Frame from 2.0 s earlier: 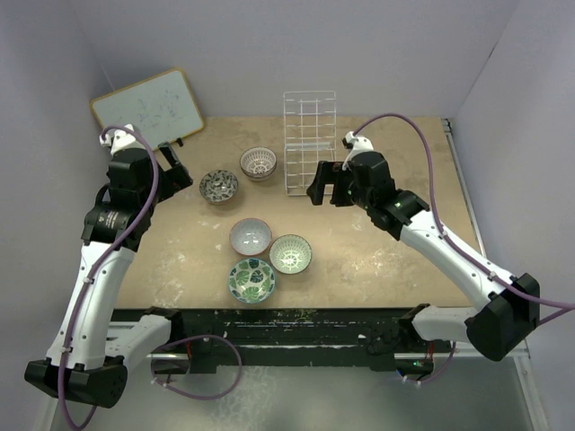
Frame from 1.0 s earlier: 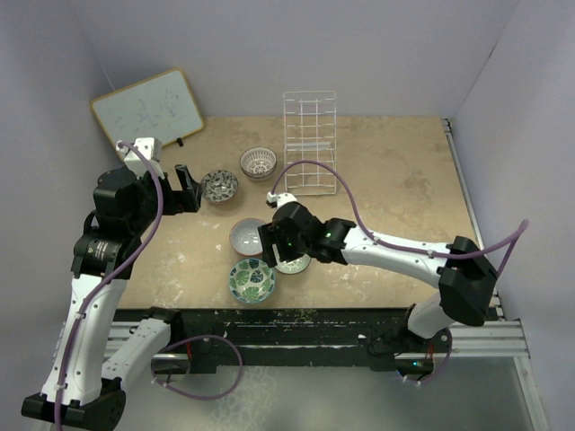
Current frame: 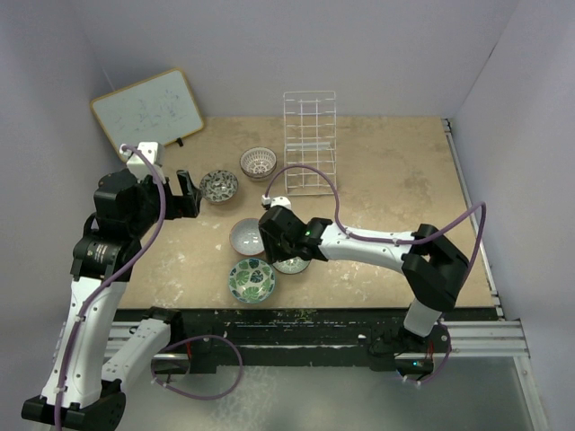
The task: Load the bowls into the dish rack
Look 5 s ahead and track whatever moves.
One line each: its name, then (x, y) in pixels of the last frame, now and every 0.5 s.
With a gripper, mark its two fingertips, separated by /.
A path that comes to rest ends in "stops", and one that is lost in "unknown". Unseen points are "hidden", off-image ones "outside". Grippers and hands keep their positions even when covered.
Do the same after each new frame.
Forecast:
pale green patterned bowl: (291, 254) (296, 254) (310, 251) (326, 245) (320, 232) (304, 182) (310, 168) (314, 176) (316, 174) (319, 170) (339, 161)
white wire dish rack: (310, 144) (310, 144) (310, 144) (310, 144) (310, 144) (310, 144) (310, 144) (310, 144) (311, 142) (311, 136) (321, 131)
robot's left gripper: (165, 191)/(200, 192) (166, 193)/(201, 194) (167, 193)/(202, 195) (168, 194)/(203, 195) (169, 195)/(203, 197) (170, 195)/(204, 197) (172, 194)/(206, 197) (179, 197)/(211, 202) (181, 199)/(213, 204) (183, 204)/(215, 209) (183, 205)/(215, 209)
robot's right gripper: (268, 256)/(281, 251) (270, 253)/(284, 249) (287, 252)/(296, 250) (306, 251)/(307, 250) (307, 241)/(307, 241) (299, 178)/(300, 178) (303, 166)/(303, 166) (311, 167)/(311, 167) (310, 169)/(310, 170) (312, 163)/(312, 163) (343, 153)/(343, 153)

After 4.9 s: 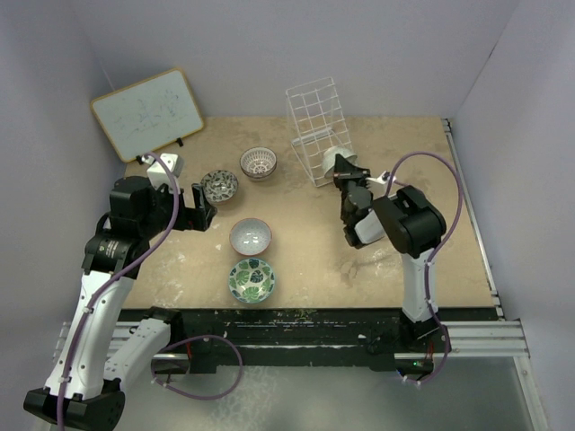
pale green patterned bowl: (339, 162) (340, 155) (354, 152) (353, 148) (353, 145) (353, 141) (355, 135) (356, 135) (357, 135) (358, 137) (360, 143)
white wire dish rack: (321, 131) (323, 129) (323, 129) (324, 126) (324, 123) stops
robot's right gripper: (339, 155)/(339, 155) (343, 150)/(343, 150) (355, 146)/(355, 146) (354, 143)/(354, 143) (345, 146)/(345, 146) (364, 133)/(364, 133) (360, 126)/(360, 126) (361, 130)/(361, 130) (360, 131)/(360, 131) (362, 132)/(362, 132) (362, 135)/(362, 135)

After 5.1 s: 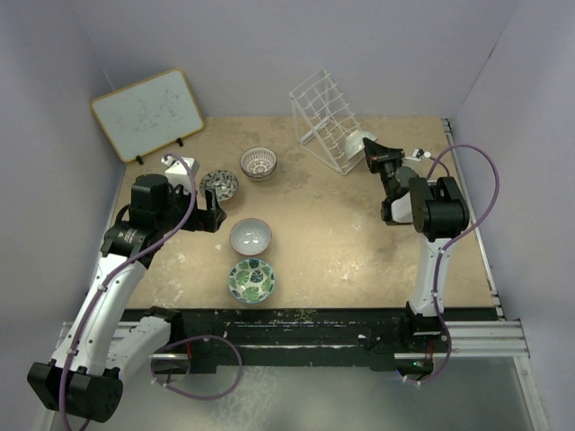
robot's left gripper: (194, 210)/(224, 215) (195, 210)/(225, 215) (195, 210)/(225, 214) (196, 210)/(225, 214) (196, 209)/(226, 214) (196, 210)/(226, 214) (196, 210)/(226, 214) (196, 210)/(226, 214) (196, 210)/(226, 214) (196, 210)/(226, 214) (191, 200)/(222, 203)
robot's right gripper: (363, 139)/(363, 139) (362, 136)/(362, 136) (359, 137)/(359, 137) (357, 141)/(357, 141) (357, 145)/(354, 150) (354, 145)/(351, 153) (355, 137)/(351, 146) (356, 137)/(351, 147) (354, 144)/(350, 155) (363, 149)/(357, 162) (365, 161)/(359, 174)

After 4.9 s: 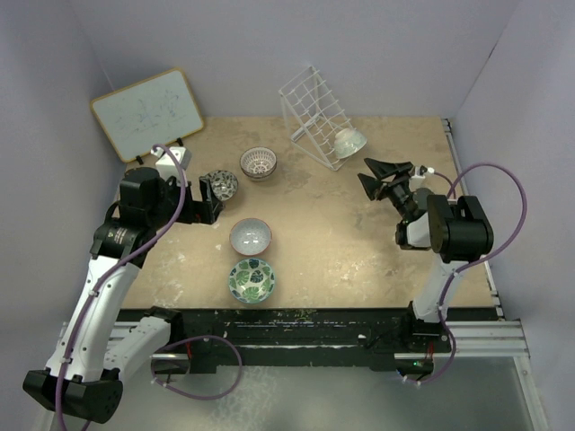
grey bowl with red rim: (251, 236) (251, 236) (251, 236) (251, 236) (251, 236) (251, 236) (255, 224) (264, 202) (284, 163) (304, 134) (340, 122)
robot's left gripper: (192, 201)/(223, 205) (183, 196)/(216, 199) (173, 191)/(207, 193) (145, 189)/(184, 188) (103, 195)/(148, 187) (98, 199)/(143, 190) (96, 204)/(141, 195) (96, 210)/(140, 200) (96, 205)/(140, 194) (102, 194)/(147, 185) (104, 194)/(148, 185)
robot's right gripper: (365, 159)/(359, 173) (361, 149)/(371, 158) (311, 207)/(332, 206) (250, 225)/(270, 212) (226, 250)/(242, 236) (227, 253)/(241, 241) (235, 246)/(241, 240) (239, 239)/(241, 237) (268, 169)/(268, 169) (313, 123)/(313, 123) (354, 111)/(354, 111)

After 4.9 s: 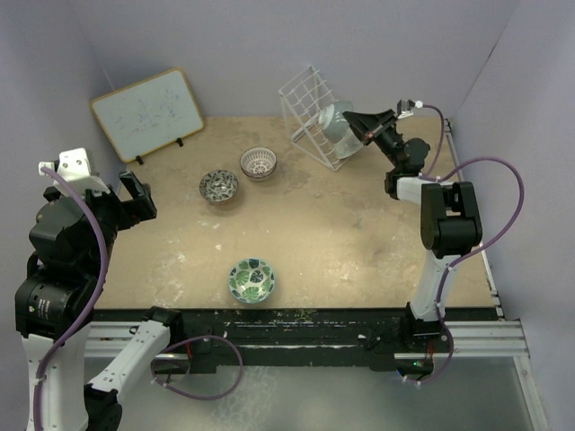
grey bowl with red rim: (336, 121) (351, 125) (351, 126) (344, 129) (342, 131) (342, 133) (342, 133) stops
robot's right gripper: (342, 114)/(342, 114) (358, 119)/(358, 119) (362, 118)/(362, 118) (355, 119)/(355, 119) (352, 123)/(352, 124) (352, 122)/(349, 127) (351, 117)/(348, 124) (348, 128)/(345, 135) (348, 126)/(347, 137) (349, 125)/(349, 138) (351, 126)/(352, 139)

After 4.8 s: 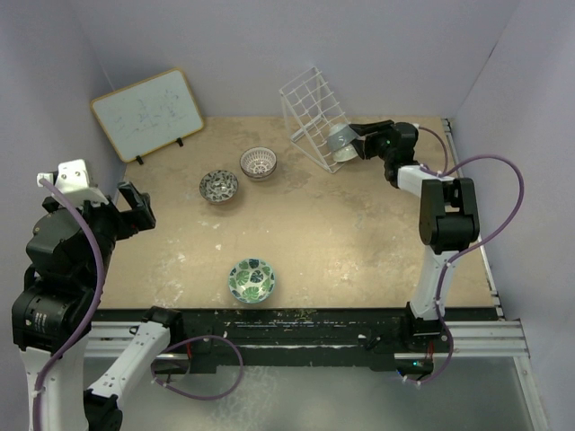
green leaf-pattern bowl: (252, 280) (252, 280) (252, 280) (252, 280) (252, 280) (252, 280) (252, 280) (252, 280) (254, 259) (270, 193) (302, 145)
robot's left gripper: (102, 203)/(146, 194) (100, 204)/(145, 195) (101, 204)/(145, 195) (102, 202)/(146, 194) (91, 198)/(137, 190) (81, 208)/(129, 199) (81, 211)/(128, 202) (80, 215)/(128, 205) (79, 217)/(127, 207) (74, 215)/(122, 205) (77, 212)/(125, 201)
robot's right gripper: (351, 126)/(351, 139) (354, 124)/(355, 137) (363, 124)/(366, 139) (317, 152)/(335, 160) (239, 249)/(256, 235) (228, 302)/(242, 281) (240, 305)/(250, 288) (244, 301)/(247, 296) (244, 290)/(245, 288) (254, 209)/(254, 209) (311, 137)/(311, 137)

